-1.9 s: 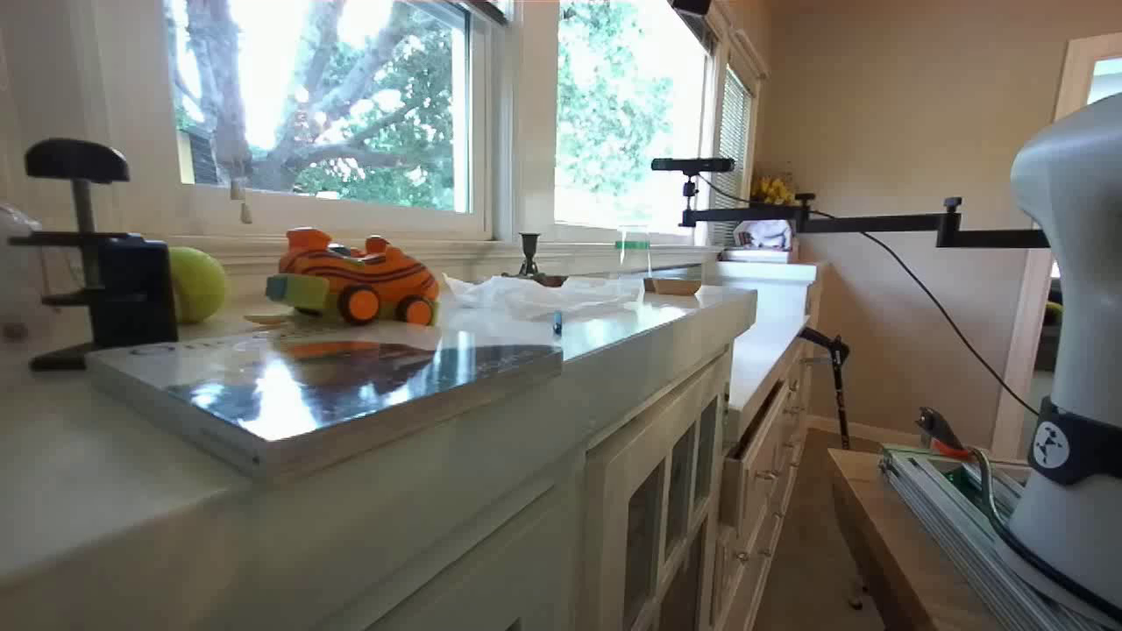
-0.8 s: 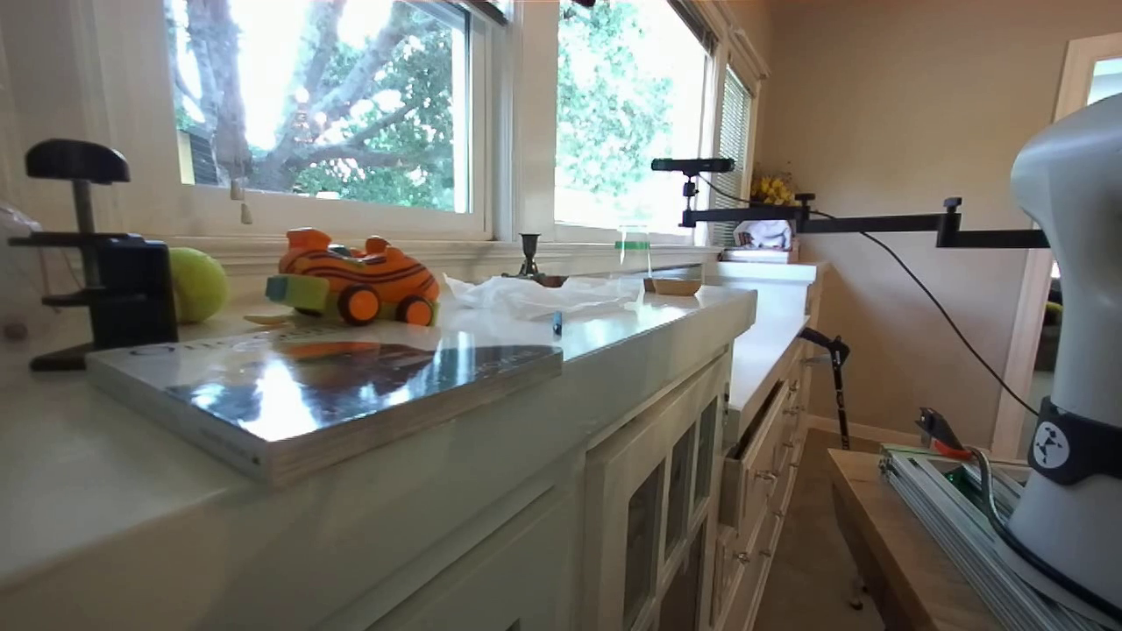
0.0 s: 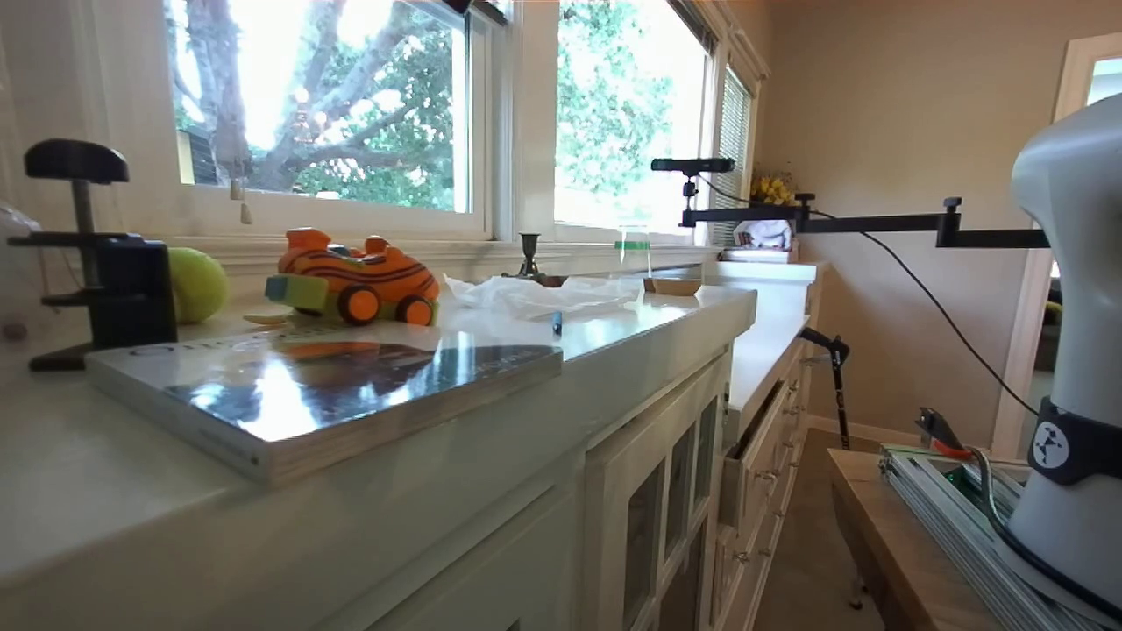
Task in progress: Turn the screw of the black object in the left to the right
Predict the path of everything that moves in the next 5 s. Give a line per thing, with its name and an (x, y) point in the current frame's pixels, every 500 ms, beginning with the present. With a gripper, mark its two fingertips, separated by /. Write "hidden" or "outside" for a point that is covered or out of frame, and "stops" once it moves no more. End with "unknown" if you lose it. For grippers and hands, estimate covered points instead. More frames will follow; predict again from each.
gripper: (446, 6)/outside (438, 36)/outside (457, 119)/(412, 93) (389, 132)/(311, 85) (309, 128)/(202, 68) (258, 135)/(142, 79) (203, 156)/(70, 102) (169, 165)/(33, 119) (128, 182)/(34, 155) (110, 182)/(41, 163) (118, 181)/(38, 165)

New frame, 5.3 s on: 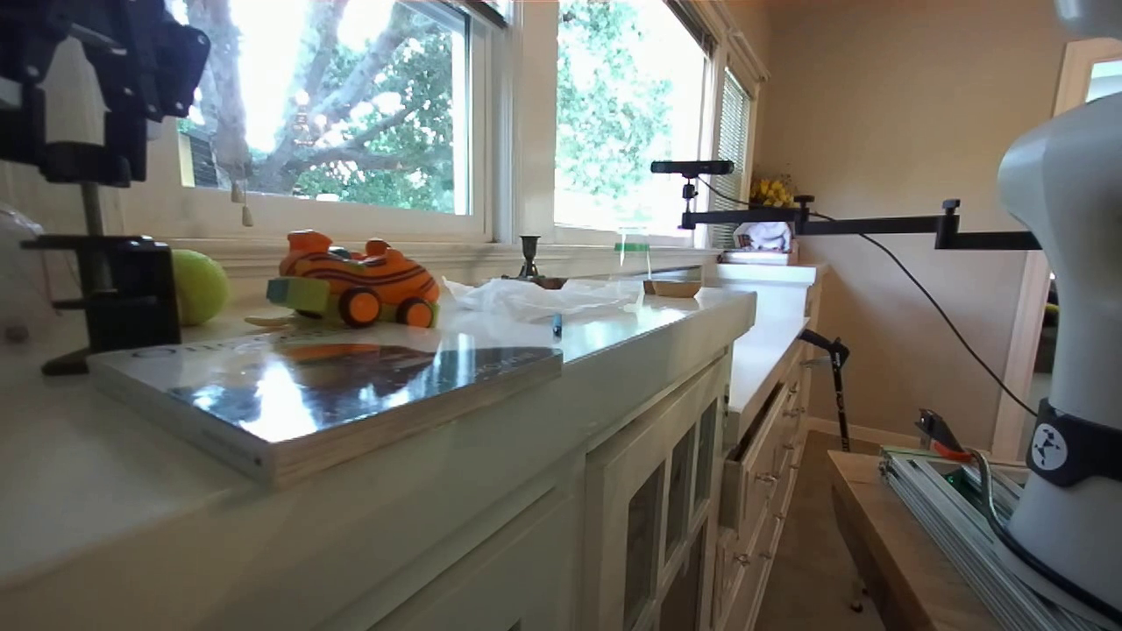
gripper: (122, 179)/(29, 166) (136, 180)/(28, 165) (149, 179)/(37, 165) (211, 207)/(29, 198) (199, 191)/outside (177, 172)/(11, 147) (150, 168)/(62, 148) (123, 175)/(97, 167) (122, 181)/(105, 177) (133, 179)/(85, 172) (176, 178)/(107, 171)

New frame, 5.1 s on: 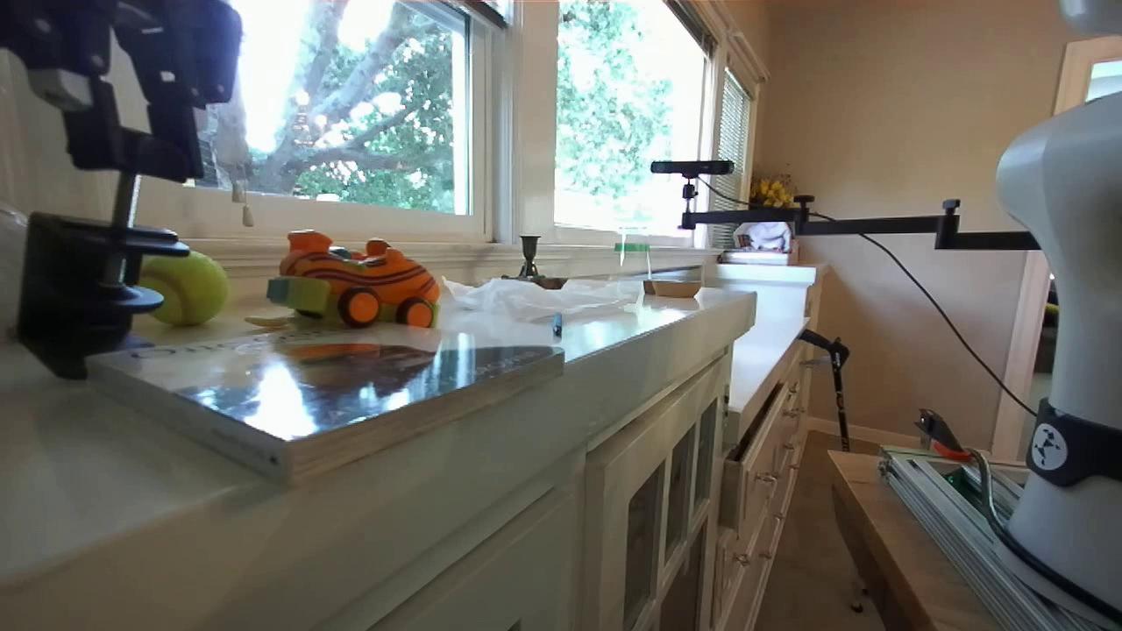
black screw clamp: (100, 261) (141, 258) (197, 255) (203, 254) (193, 254) stops
gripper: (182, 179)/(112, 172) (215, 185)/(143, 181) (242, 188)/(175, 185) (254, 190)/(187, 186) (314, 209)/(192, 209) (306, 180)/(174, 169) (268, 151)/(172, 129) (184, 150)/(122, 126) (177, 162)/(147, 140) (203, 178)/(204, 162) (210, 191)/(212, 186)

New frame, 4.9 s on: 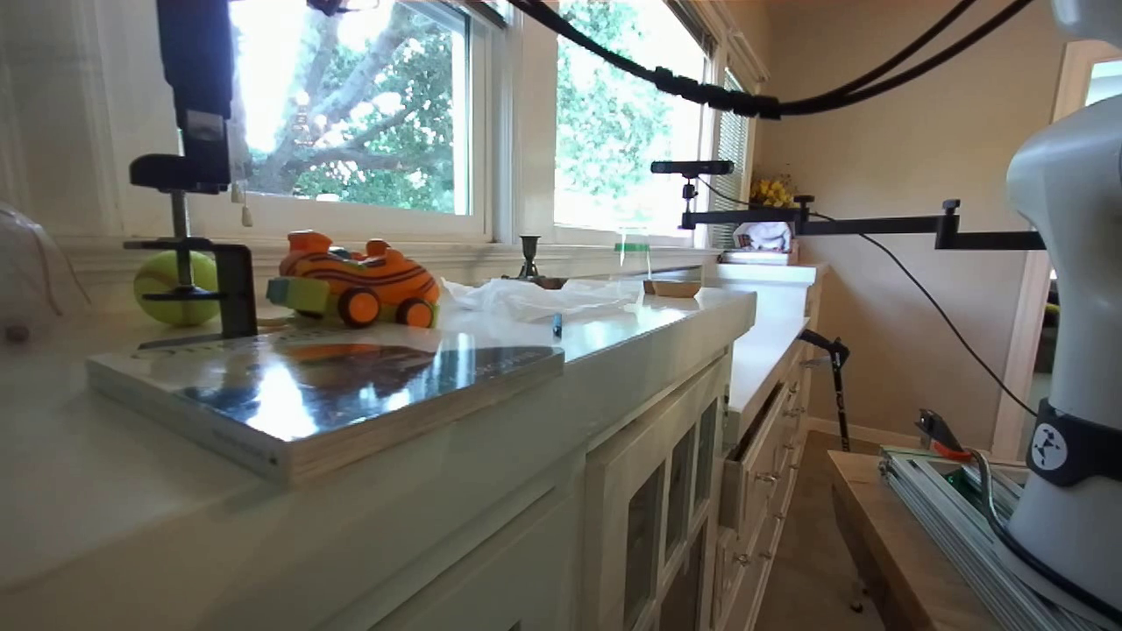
black screw clamp: (193, 254) (188, 252) (174, 251) (165, 250) stops
gripper: (210, 190)/(212, 184) (213, 191)/(205, 185) (211, 189)/(178, 182) (190, 191)/(178, 189) (186, 190)/(172, 188) (185, 188)/(170, 187) (195, 124)/(89, 95) outside (437, 35)/outside (520, 69)/(458, 36) (535, 108)/(476, 81)

